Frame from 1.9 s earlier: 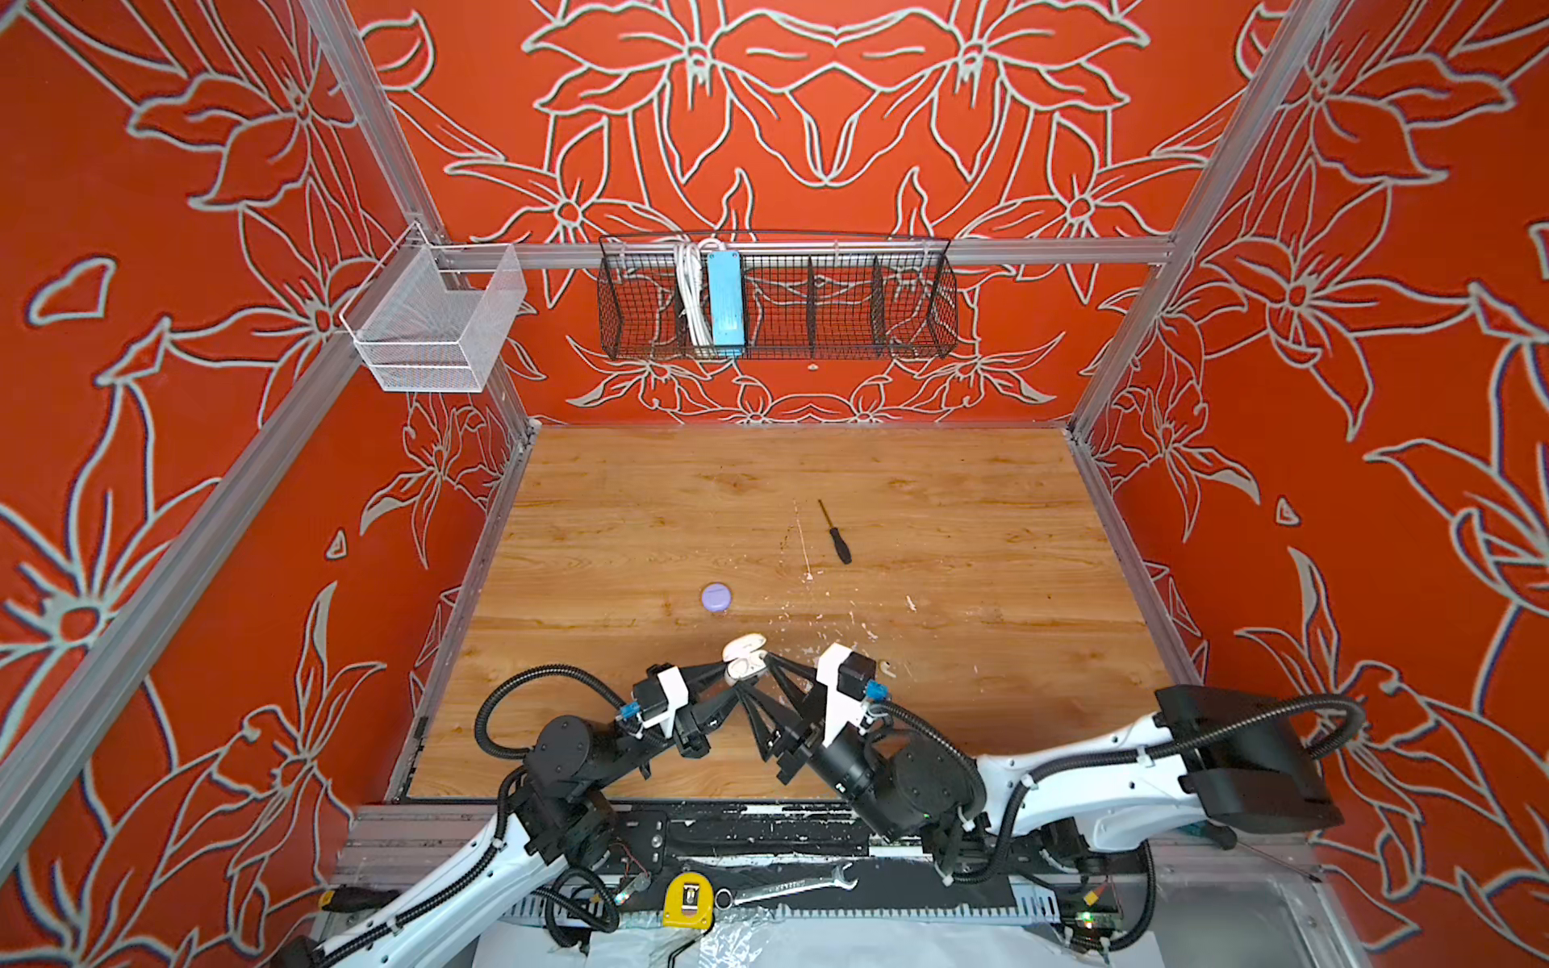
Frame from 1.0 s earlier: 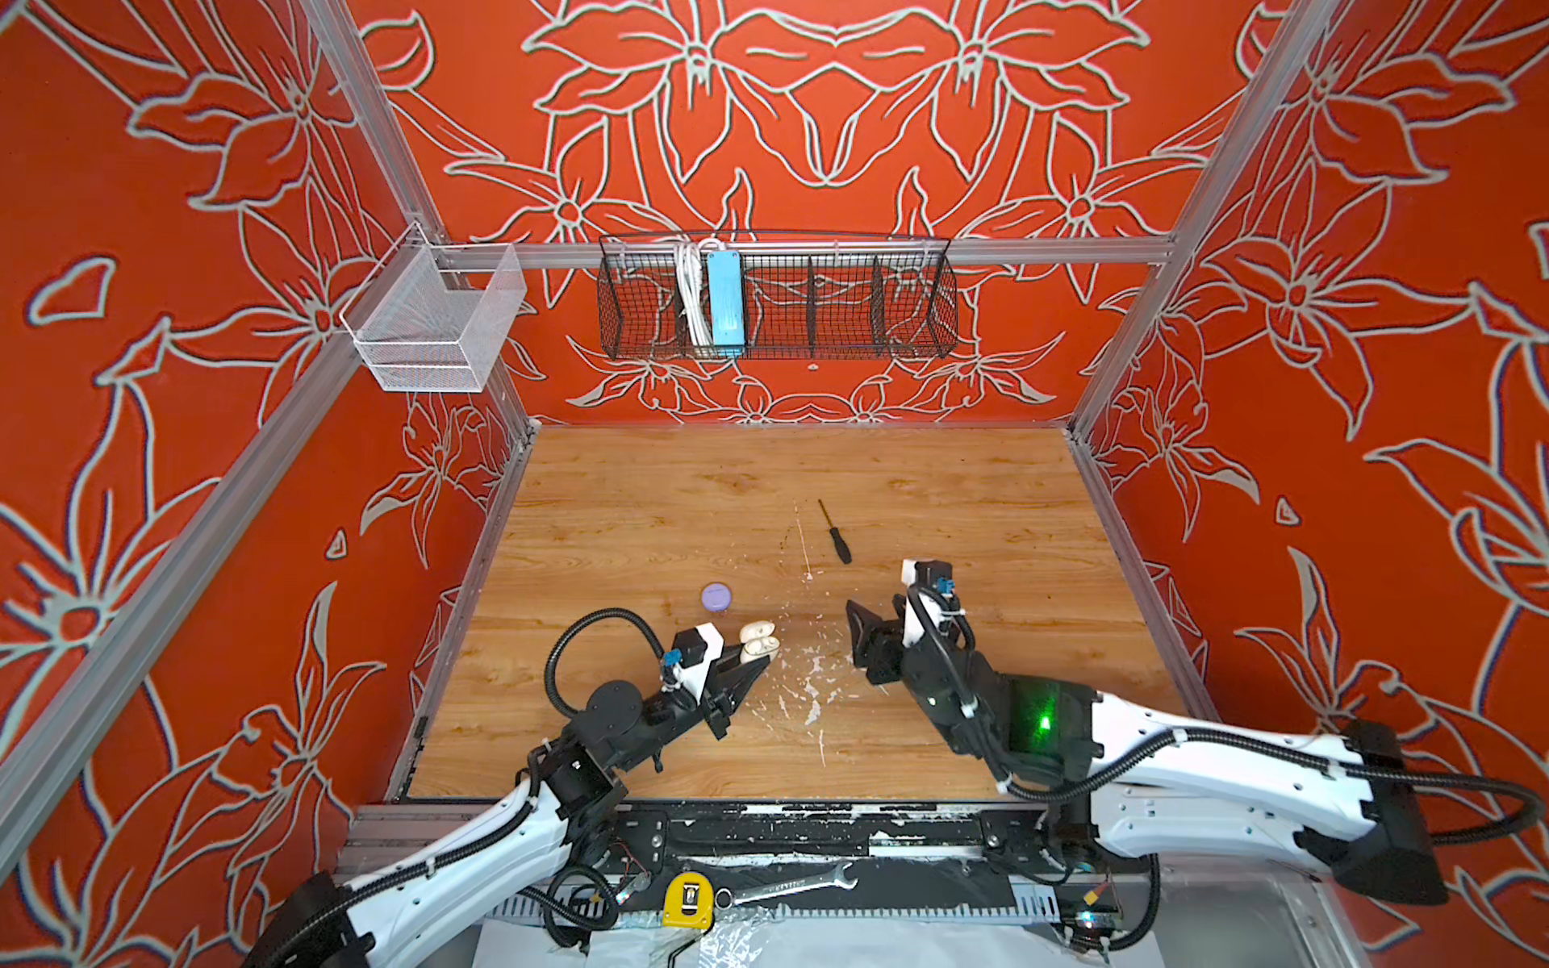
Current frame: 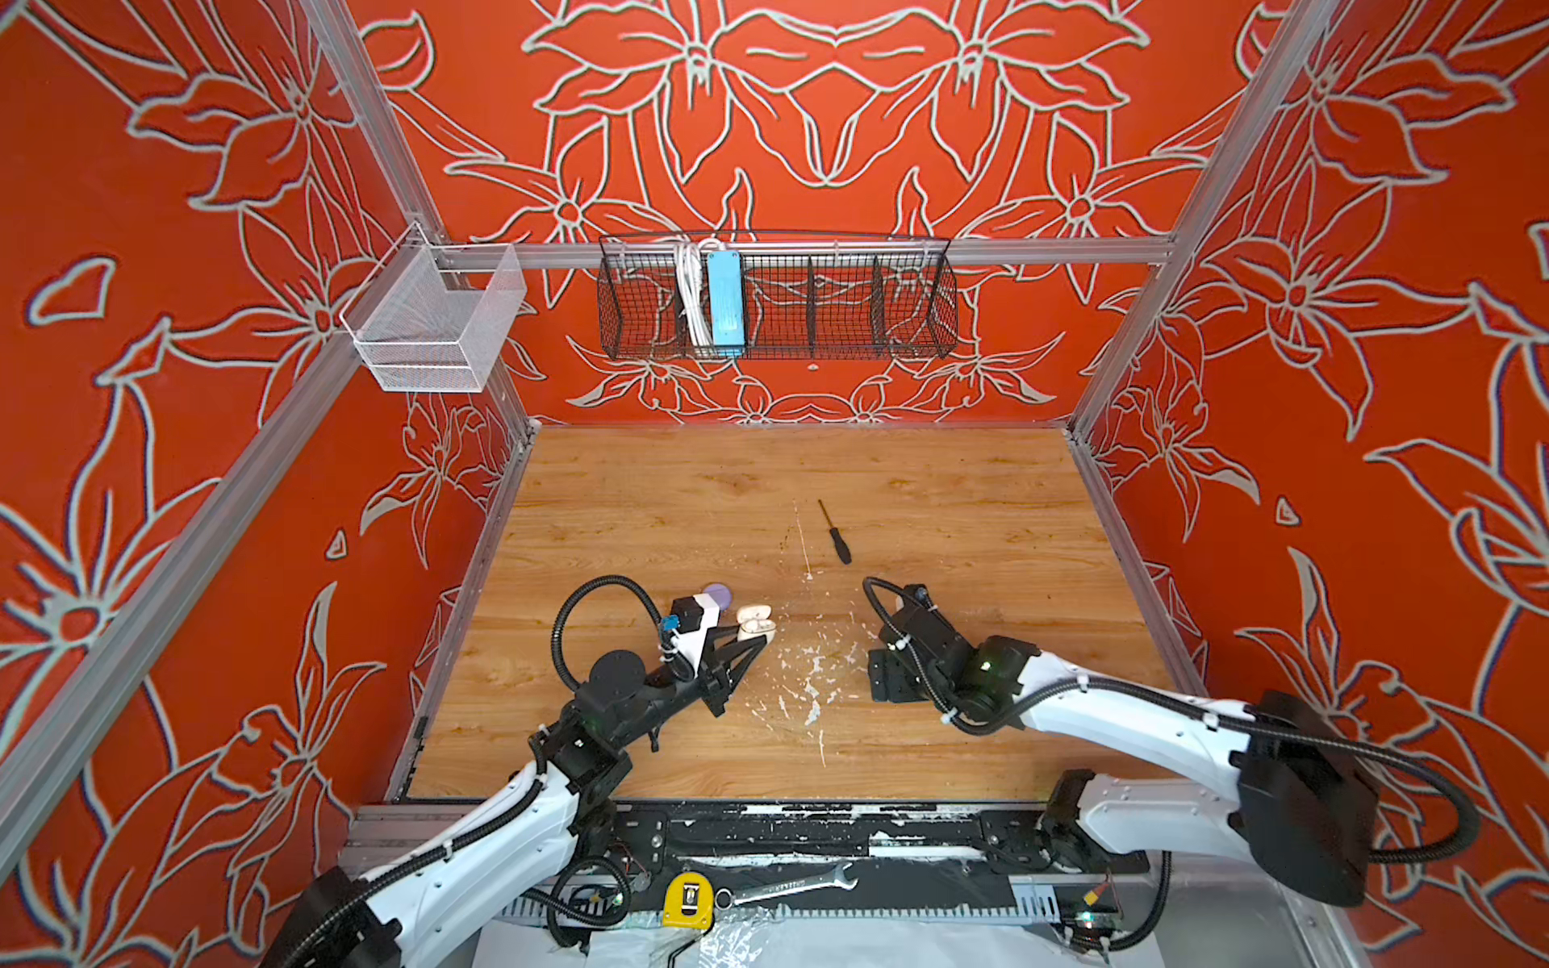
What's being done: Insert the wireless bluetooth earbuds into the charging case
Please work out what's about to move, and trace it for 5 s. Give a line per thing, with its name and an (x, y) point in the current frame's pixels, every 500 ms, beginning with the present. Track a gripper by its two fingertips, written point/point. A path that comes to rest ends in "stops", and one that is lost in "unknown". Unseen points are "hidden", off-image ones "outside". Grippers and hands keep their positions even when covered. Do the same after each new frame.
right gripper: (871, 695)/(874, 653) (859, 699)/(857, 658) (854, 699)/(852, 658) (847, 703)/(843, 662) (852, 702)/(847, 659) (852, 694)/(848, 654) (848, 690)/(841, 653) (847, 690)/(840, 655) (849, 688)/(844, 667) (850, 676)/(849, 665) (851, 651)/(853, 643)

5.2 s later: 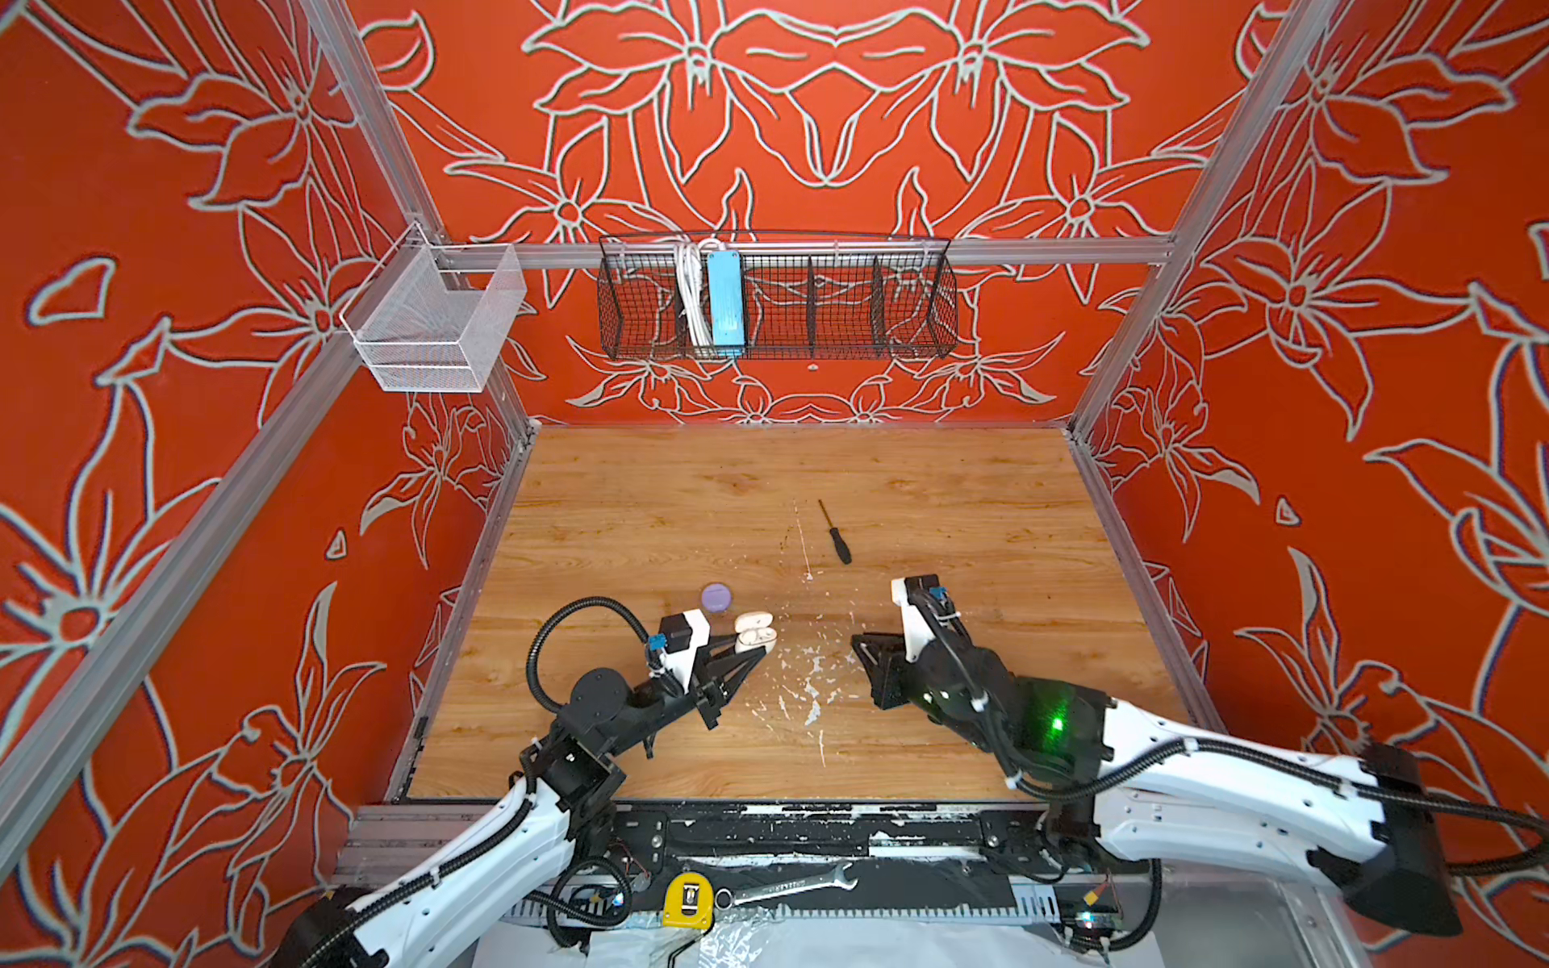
white charging case: (755, 632) (765, 665) (770, 693) (766, 699) (759, 693) (755, 688) (750, 682) (749, 680) stops
white earbud: (852, 636) (808, 672) (787, 697) (781, 698) (775, 689) (770, 683) stops
left gripper: (743, 636)/(767, 651) (753, 668)/(775, 686) (758, 695)/(779, 715) (754, 700)/(776, 722) (745, 696)/(769, 715) (740, 692)/(764, 711) (737, 687)/(761, 707) (736, 685)/(759, 704) stops
right gripper: (852, 641)/(854, 634) (806, 677)/(813, 666) (786, 702)/(792, 689) (779, 704)/(786, 688) (775, 694)/(782, 679) (770, 688)/(778, 673) (764, 681)/(772, 667) (764, 678)/(774, 663) (766, 676)/(775, 662) (763, 680)/(778, 658) (765, 681)/(790, 648)

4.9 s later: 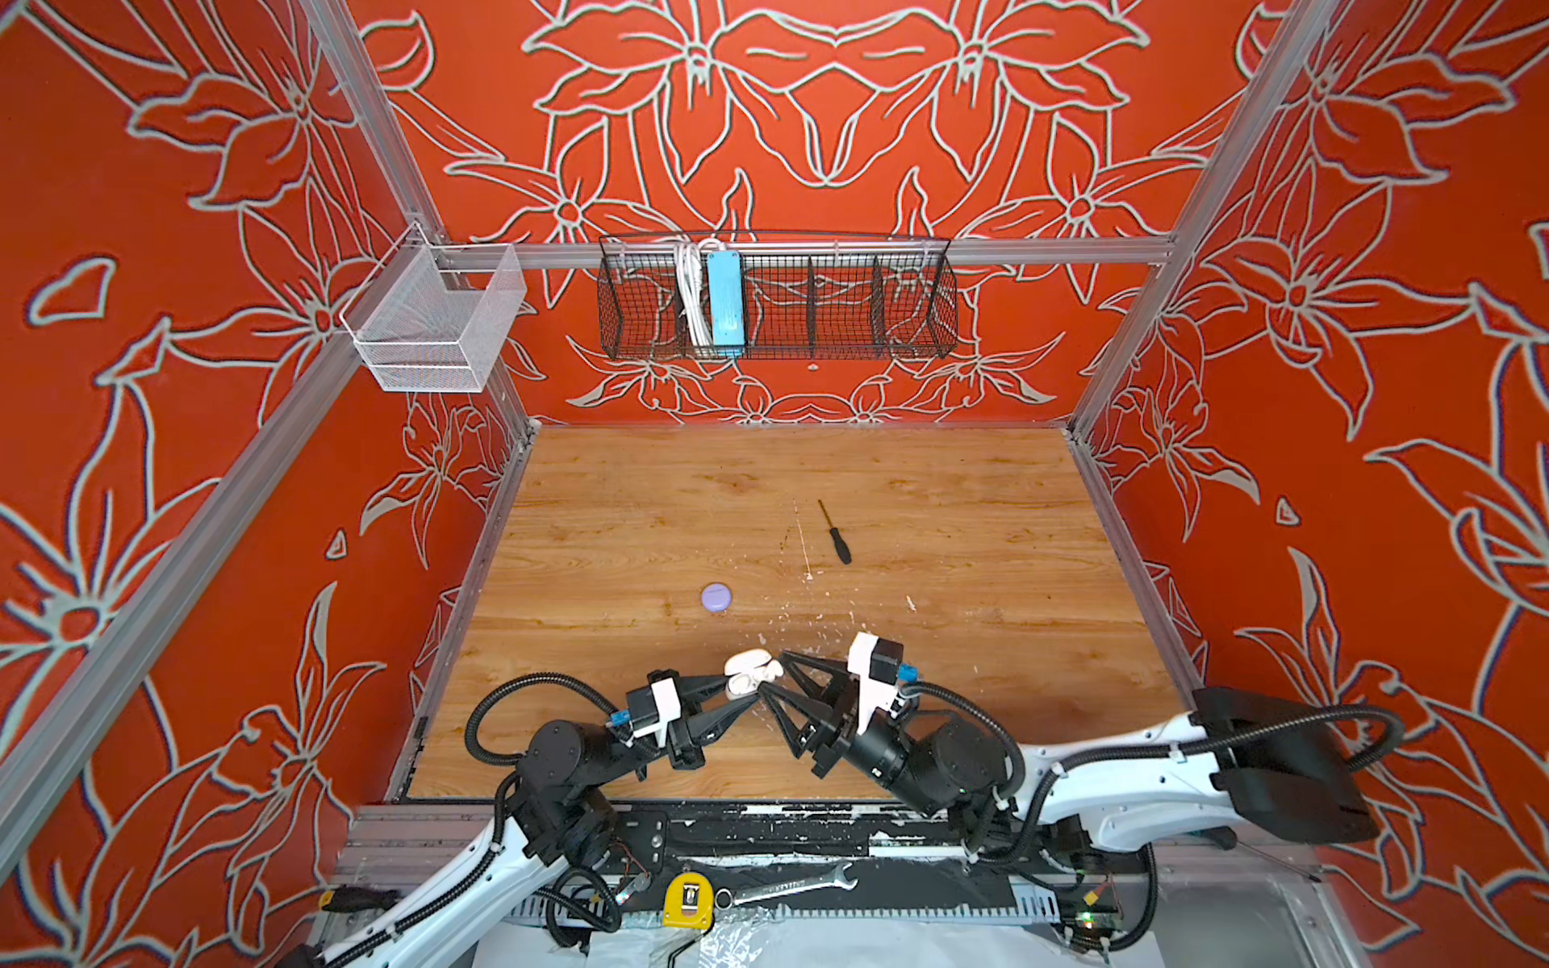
right gripper: (760, 687)/(782, 653) (787, 658)/(821, 624) (835, 644)/(871, 622) (799, 675)/(825, 646) (798, 674)/(821, 645) (792, 678)/(813, 651) (789, 679)/(809, 653) (809, 674)/(827, 651) (803, 668)/(814, 651) (798, 666)/(805, 654) (792, 665)/(798, 656)

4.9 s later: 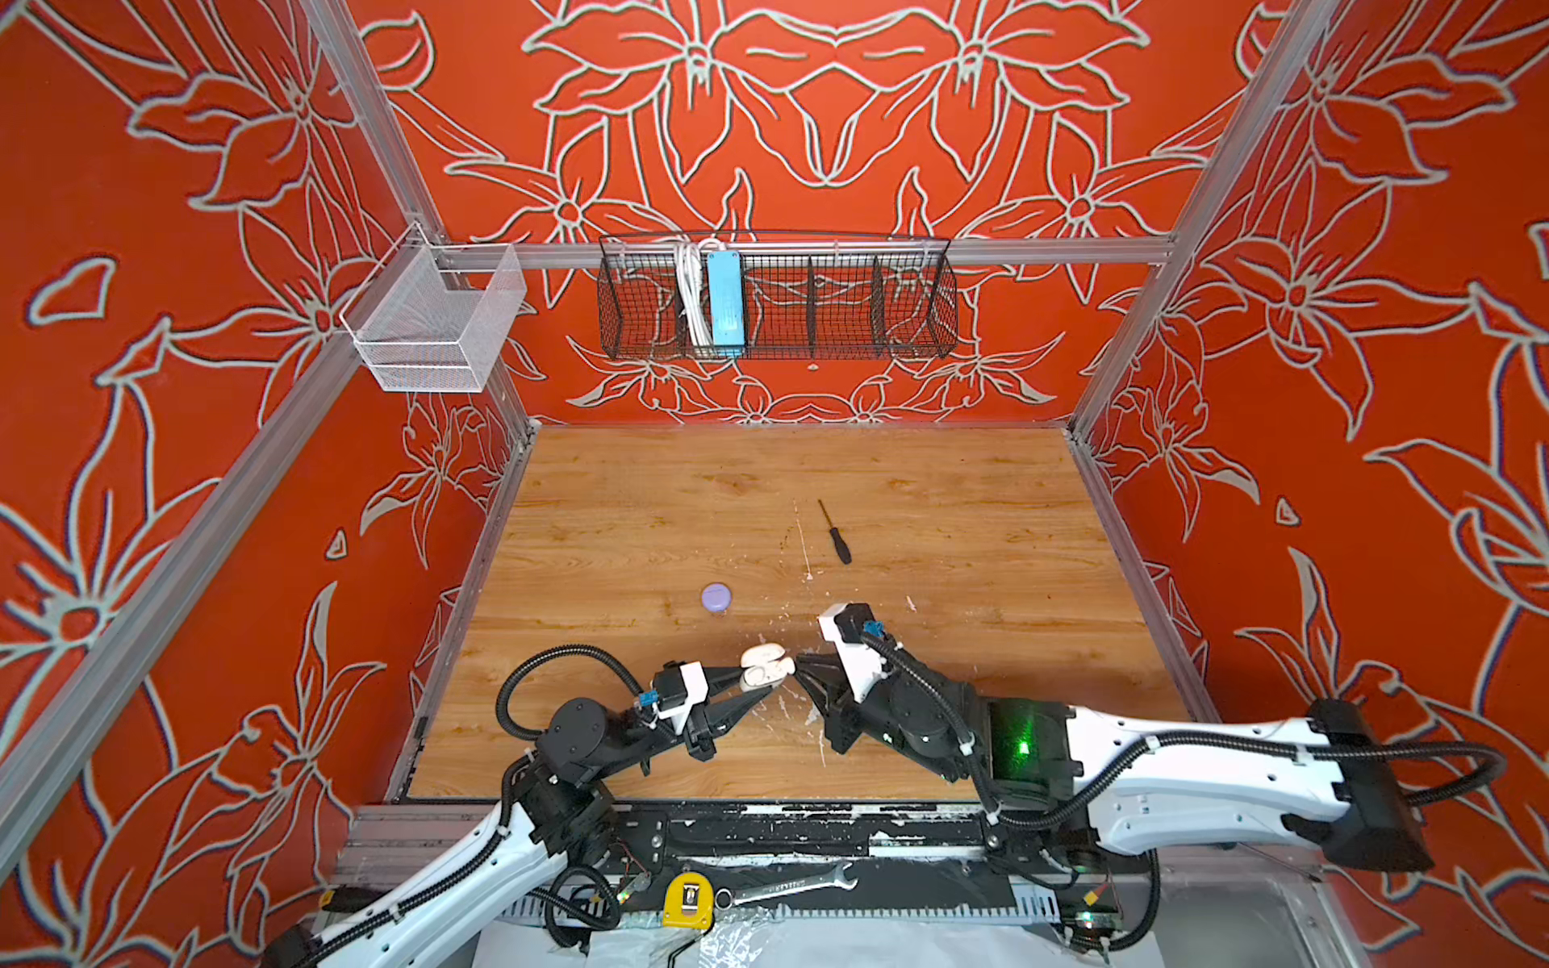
right gripper: (794, 665)/(799, 656) (784, 665)/(794, 656) (772, 670)/(789, 649) (784, 661)/(805, 644) (780, 657)/(798, 643) (784, 650)/(796, 638) (783, 646)/(792, 636) (776, 646)/(785, 636) stops

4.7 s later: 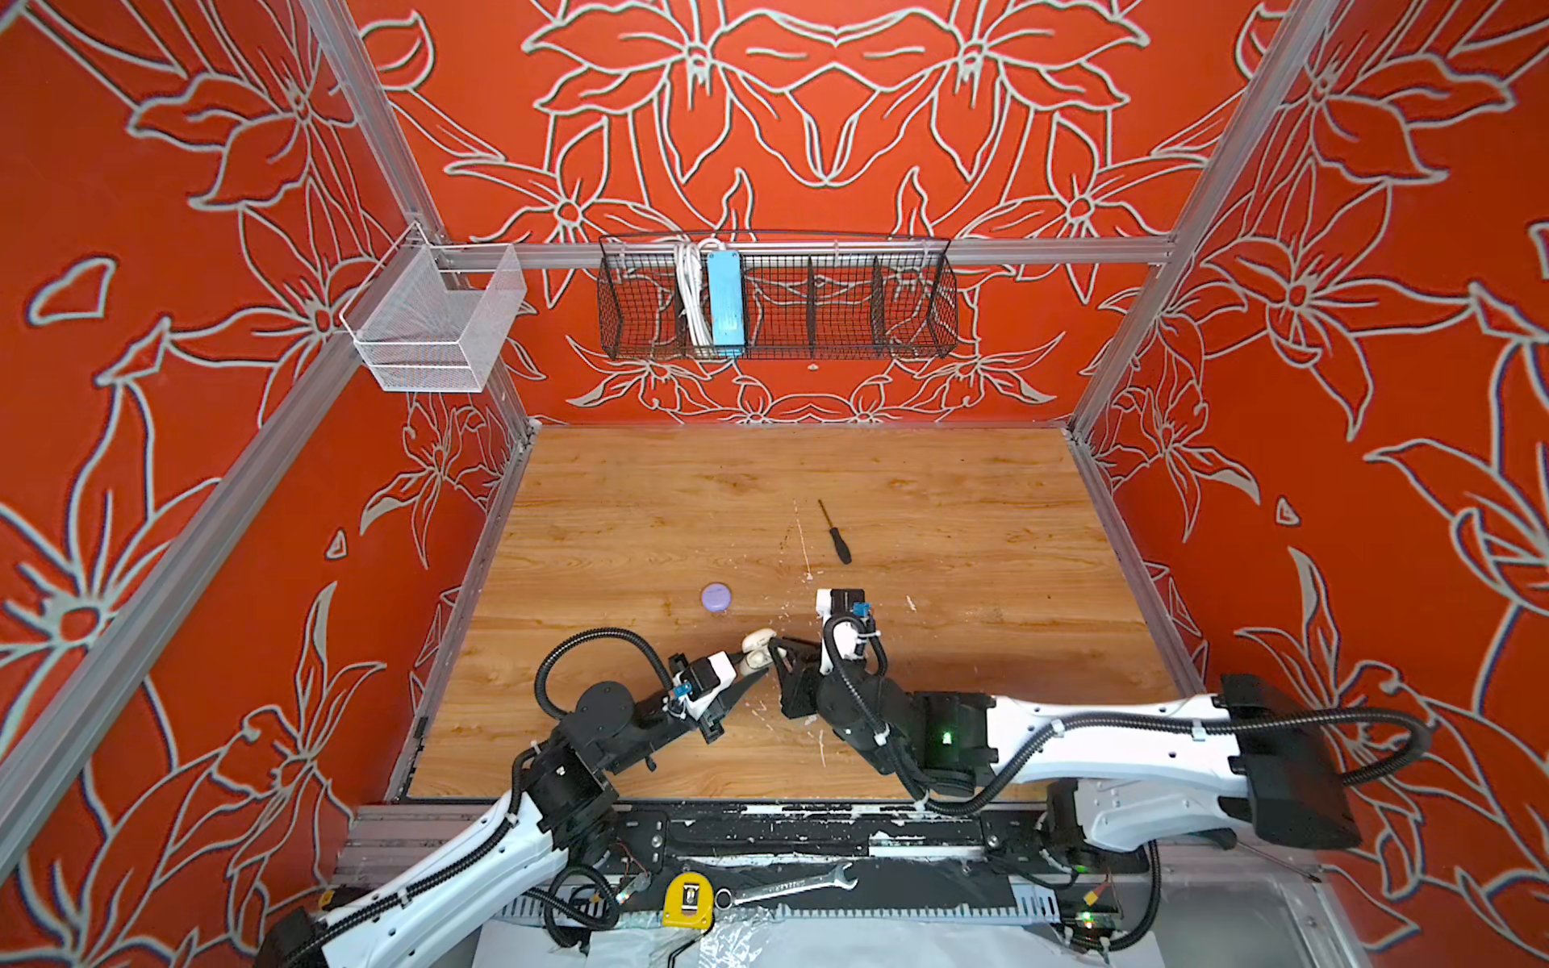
white charging case: (760, 651) (759, 649) (758, 646) (759, 645) (762, 644) (781, 676) (793, 696) (789, 663) (787, 621) (806, 629) hidden
left gripper: (748, 653)/(770, 668) (748, 651)/(770, 665) (748, 649)/(770, 663) (750, 648)/(771, 661) (753, 646)/(772, 658) (771, 673)/(787, 692) (785, 688)/(798, 710) (780, 657)/(796, 674) (776, 621)/(798, 632) (796, 624)/(816, 639) (809, 616)/(828, 633)
right gripper: (767, 644)/(777, 636) (766, 643)/(776, 635) (765, 641)/(774, 634) (758, 648)/(768, 639) (750, 658)/(762, 649) (771, 649)/(782, 643) (780, 662)/(790, 655) (810, 665)/(837, 655) (876, 634)/(900, 601) (933, 601)/(930, 557) (967, 587)/(963, 548)

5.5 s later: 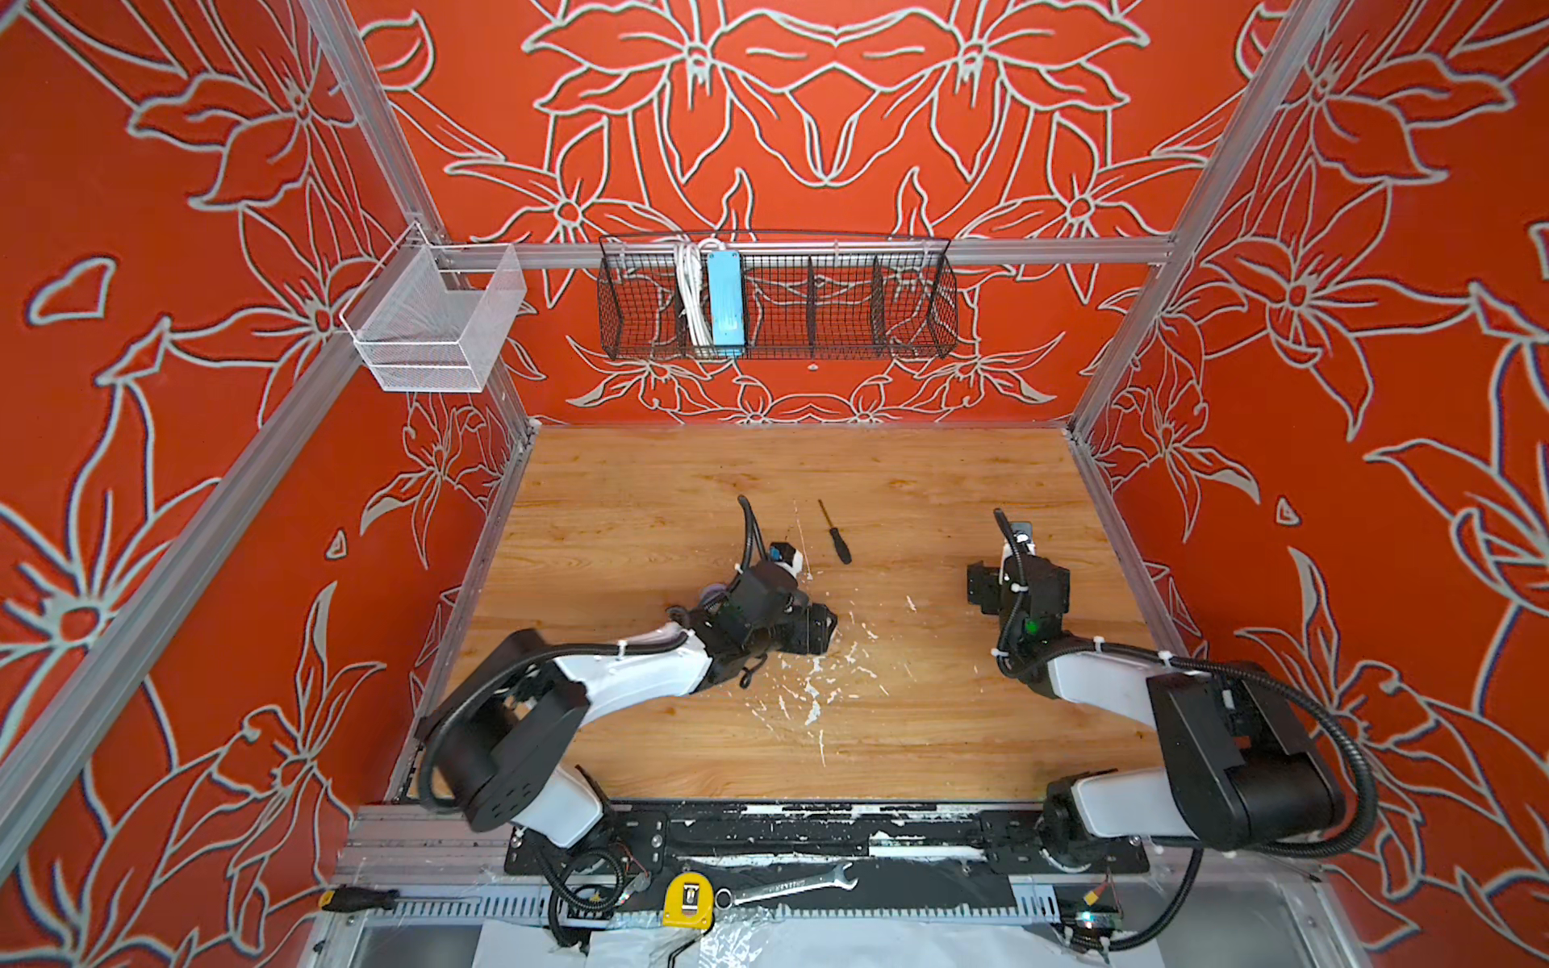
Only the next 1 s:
left gripper: (818, 607)/(837, 624) (770, 571)/(763, 615) (668, 576)/(668, 617)

